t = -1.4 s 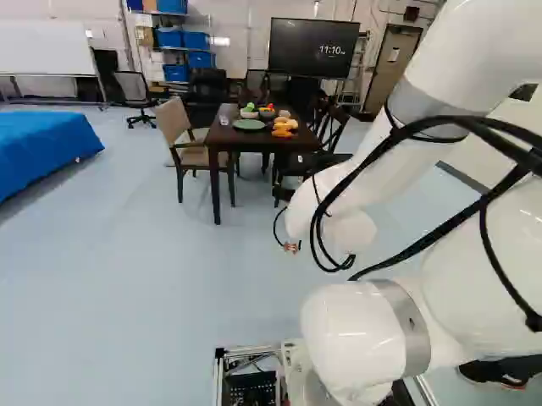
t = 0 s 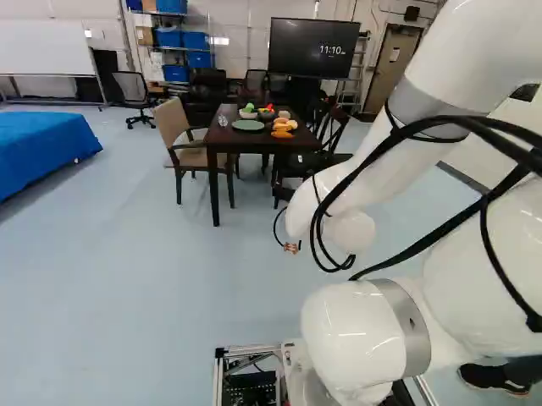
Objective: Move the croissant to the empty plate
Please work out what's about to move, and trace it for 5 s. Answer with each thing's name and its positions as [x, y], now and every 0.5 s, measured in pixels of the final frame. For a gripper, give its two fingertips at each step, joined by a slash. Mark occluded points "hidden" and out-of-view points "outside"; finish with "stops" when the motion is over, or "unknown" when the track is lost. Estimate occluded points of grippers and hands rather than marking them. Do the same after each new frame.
golden croissant: [282, 134] [280, 136] [279, 137] [278, 138] [278, 141] [278, 143] [278, 145] [277, 147] [276, 150] [274, 153] [273, 156]

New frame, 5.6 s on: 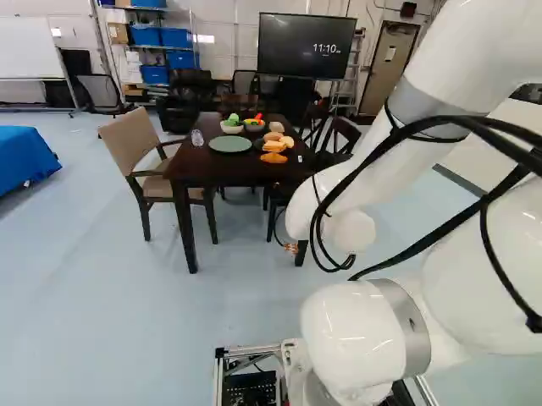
golden croissant: [274, 158] [274, 161] [274, 164] [275, 168] [276, 171] [276, 175] stops
robot's right gripper: [280, 186]/[316, 186] [280, 186]/[316, 186] [280, 186]/[316, 186] [280, 186]/[316, 186] [280, 186]/[316, 186] [280, 186]/[316, 186] [280, 186]/[316, 186] [280, 186]/[316, 185] [278, 171]/[314, 171] [277, 156]/[311, 156] [272, 147]/[305, 148]

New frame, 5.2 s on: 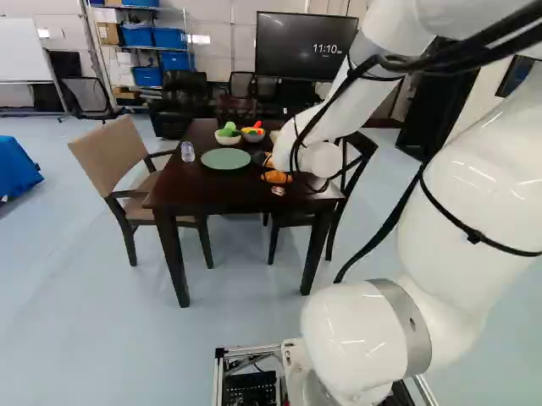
robot's right gripper: [270, 147]/[302, 147] [263, 145]/[294, 145] [258, 147]/[289, 146] [262, 150]/[292, 150] [264, 155]/[294, 154] [264, 160]/[293, 160] [264, 164]/[294, 164] [264, 167]/[293, 161] [266, 170]/[291, 158] [268, 174]/[289, 157] [272, 178]/[285, 157]

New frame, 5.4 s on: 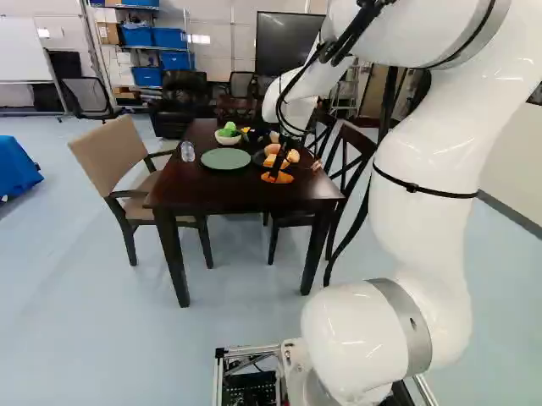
robot's right gripper: [273, 180]/[284, 158] [272, 184]/[285, 162] [273, 184]/[285, 163] [272, 182]/[284, 163] [270, 183]/[282, 164] [268, 185]/[279, 167] stops

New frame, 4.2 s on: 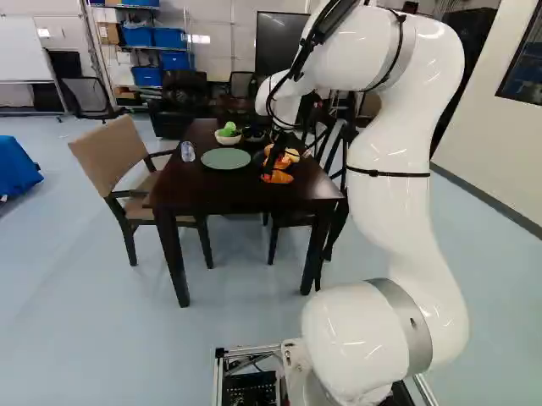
golden croissant: [277, 177] [277, 177] [277, 177] [277, 177] [277, 177] [277, 177] [277, 178] [277, 177] [277, 173] [278, 165] [274, 159]
robot's right gripper: [268, 182]/[278, 165] [267, 185]/[278, 168] [267, 185]/[278, 168] [268, 185]/[277, 171] [269, 184]/[276, 174] [270, 184]/[275, 175] [270, 184]/[275, 175] [270, 183]/[275, 175] [270, 178]/[276, 169] [271, 170]/[276, 161] [270, 160]/[276, 151]

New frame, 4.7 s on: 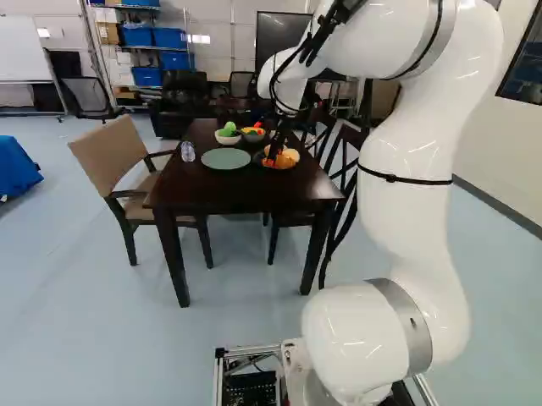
golden croissant: [279, 162] [271, 156] [264, 150] [256, 144] [246, 143] [238, 144] [235, 149] [234, 154] [234, 157] stops
robot's right gripper: [271, 167]/[277, 158] [268, 155]/[273, 146] [258, 151]/[264, 142] [249, 148]/[254, 140] [239, 149]/[243, 140] [230, 148]/[235, 139] [229, 154]/[234, 145] [229, 160]/[233, 152] [227, 162]/[235, 147] [227, 161]/[235, 144] [226, 159]/[235, 140]

